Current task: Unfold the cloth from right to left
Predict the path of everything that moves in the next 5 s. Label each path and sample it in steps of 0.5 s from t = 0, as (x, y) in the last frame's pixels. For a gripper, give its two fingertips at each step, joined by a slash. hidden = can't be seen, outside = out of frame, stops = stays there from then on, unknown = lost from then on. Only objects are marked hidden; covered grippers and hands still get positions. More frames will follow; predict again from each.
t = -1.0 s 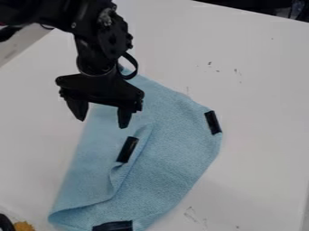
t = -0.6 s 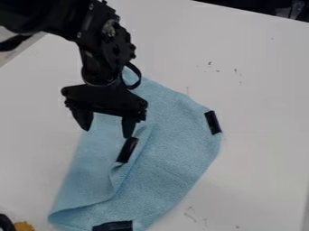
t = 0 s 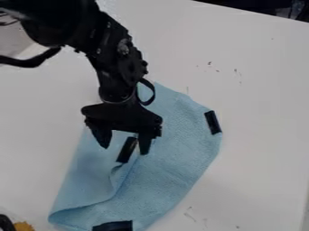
light blue cloth with black tabs: (136, 154) (136, 154) (136, 154) (136, 154) (135, 154) (133, 153) (125, 151) (118, 151) (117, 150) (115, 150) (114, 150)
black robot gripper: (105, 148)/(144, 154) (100, 150)/(137, 156) (101, 155)/(135, 161) (110, 158)/(129, 162) (116, 154)/(122, 155) (99, 142)/(104, 143) (44, 142)/(50, 143) (21, 149)/(27, 150) (18, 149)/(24, 150) (7, 151)/(28, 151) (0, 156)/(29, 156)

